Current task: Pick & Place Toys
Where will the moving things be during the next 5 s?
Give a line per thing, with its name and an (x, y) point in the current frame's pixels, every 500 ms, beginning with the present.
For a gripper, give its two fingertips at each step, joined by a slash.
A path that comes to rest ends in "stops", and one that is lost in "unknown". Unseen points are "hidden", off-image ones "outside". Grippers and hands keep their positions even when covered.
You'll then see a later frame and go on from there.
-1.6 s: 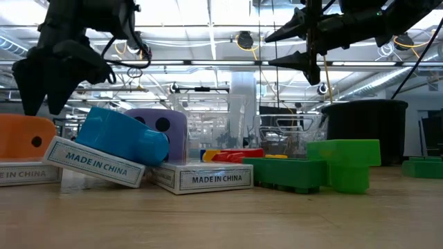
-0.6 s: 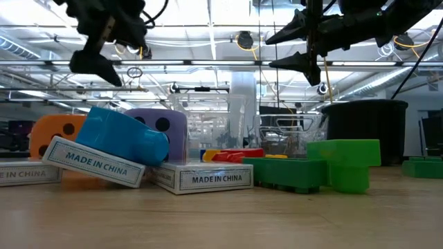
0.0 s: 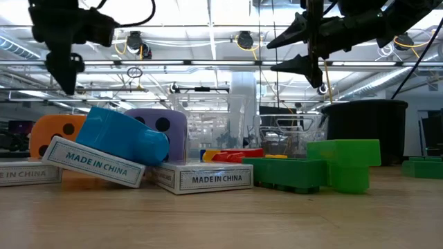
robot's left gripper: (71, 96)/(67, 70) (68, 97)/(65, 69) (71, 112)/(52, 99) (74, 116)/(55, 108) (80, 115)/(60, 107) (86, 121)/(64, 117) (80, 121)/(60, 119) (90, 121)/(68, 121) (87, 128)/(67, 126) (82, 130)/(66, 123) (77, 135)/(61, 128)
robot's right gripper: (267, 48)/(271, 69) (267, 50)/(271, 69) (268, 50)/(271, 69) (268, 52)/(271, 70) (279, 69)/(281, 88) (279, 71)/(281, 86) stops

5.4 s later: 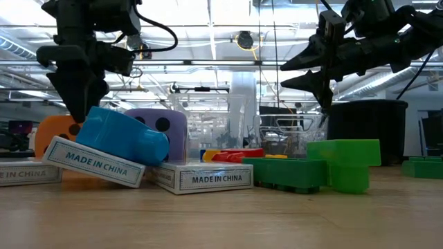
orange foam die: (66, 142) (64, 142) (63, 142) (63, 142) (102, 99) (142, 55) (186, 3) hidden hidden hidden hidden
robot's left gripper: (75, 134)/(64, 130) (81, 127)/(72, 120) (81, 134)/(68, 126) (78, 142)/(61, 136) (83, 136)/(71, 130) (116, 89)/(118, 76) (182, 6)/outside outside outside outside outside
robot's right gripper: (280, 70)/(281, 84) (280, 70)/(281, 84) (280, 70)/(281, 84) (280, 71)/(281, 85) (280, 69)/(281, 83) (275, 36)/(275, 52) outside/(261, 5) outside outside outside outside

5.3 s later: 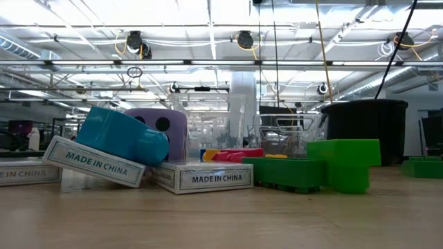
orange foam die: hidden hidden hidden hidden hidden hidden hidden hidden (205, 8) (213, 62) (206, 84)
robot's left gripper: outside outside outside outside outside outside outside outside (210, 24)/outside (212, 69)/(220, 46) (202, 89)/(213, 72)
robot's right gripper: outside outside outside outside outside outside outside outside (212, 10)/(216, 35) (221, 53)/(229, 70) (230, 62)/(237, 75)

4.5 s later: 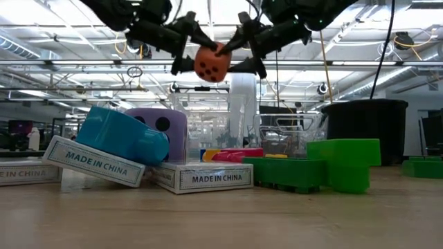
orange foam die: (213, 62) (206, 84) (208, 92) (210, 101) (211, 106) (211, 108) (211, 110) (214, 108) (218, 105) (214, 105) (208, 103)
robot's left gripper: (212, 69)/(220, 46) (202, 89)/(213, 72) (215, 95)/(225, 83) (209, 104)/(221, 96) (214, 103)/(223, 101) (214, 105)/(223, 104) (212, 106)/(222, 105) (210, 107)/(221, 105) (217, 102)/(228, 100) (215, 98)/(225, 100) (215, 94)/(224, 97)
robot's right gripper: (221, 53)/(229, 70) (230, 62)/(237, 75) (231, 63)/(238, 76) (233, 67)/(241, 81) (233, 68)/(241, 81) (233, 68)/(241, 81) (220, 65)/(225, 76) (225, 75)/(228, 81) (212, 83)/(212, 83) (215, 90)/(215, 90) (221, 98)/(221, 98)

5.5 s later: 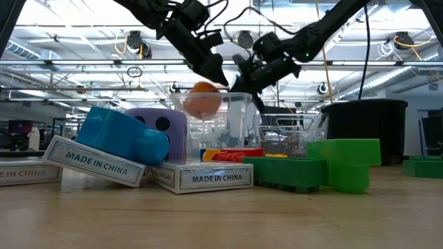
orange foam die: (202, 101) (207, 126) (211, 146) stops
robot's left gripper: (219, 81)/(229, 84) (218, 82)/(229, 84) (204, 56)/(215, 37) (215, 25)/(222, 3) outside outside outside outside outside outside outside
robot's right gripper: (224, 97)/(224, 97) (229, 75)/(229, 75) (235, 60)/(235, 60) (250, 36)/(250, 36) (261, 19)/(261, 20) (323, 34)/(323, 34) (403, 49)/(403, 49) (433, 75)/(433, 75) (427, 65)/(438, 72) outside outside

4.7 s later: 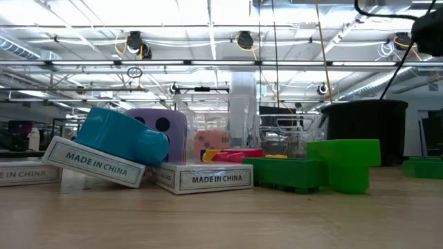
robot's right gripper: outside outside outside outside (384, 131)/(400, 138) (308, 48)/(314, 64) (317, 29)/(316, 45) (354, 69)/(342, 71) (413, 108)/(385, 112) (438, 140)/(389, 141) (431, 160)/(388, 159)

